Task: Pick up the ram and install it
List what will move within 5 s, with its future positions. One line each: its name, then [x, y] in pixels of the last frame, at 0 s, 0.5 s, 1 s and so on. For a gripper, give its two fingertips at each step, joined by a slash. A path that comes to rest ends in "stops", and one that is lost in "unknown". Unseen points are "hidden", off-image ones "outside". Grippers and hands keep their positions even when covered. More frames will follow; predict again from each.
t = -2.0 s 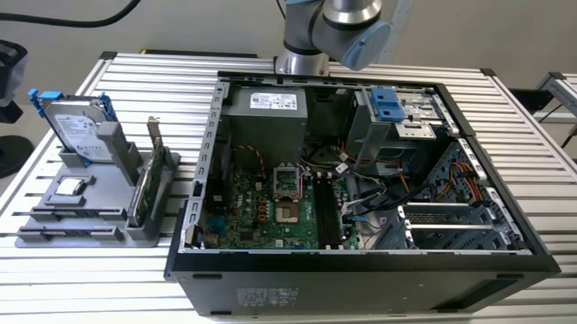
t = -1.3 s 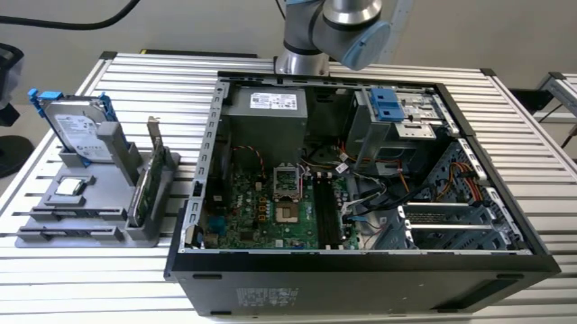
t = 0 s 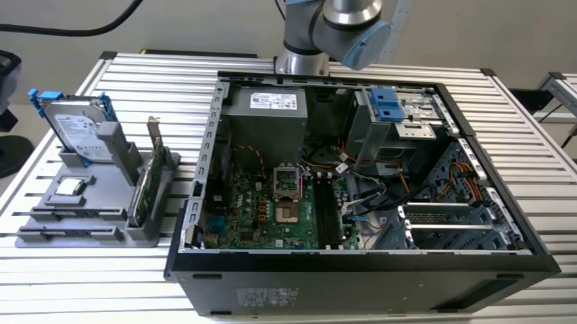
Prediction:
gripper: [9, 129]/[9, 129] [10, 131]/[10, 131] [10, 133]/[10, 133] [11, 134]/[11, 134] [11, 135]/[11, 135] [11, 137]/[11, 137] [12, 138]/[12, 138] stops

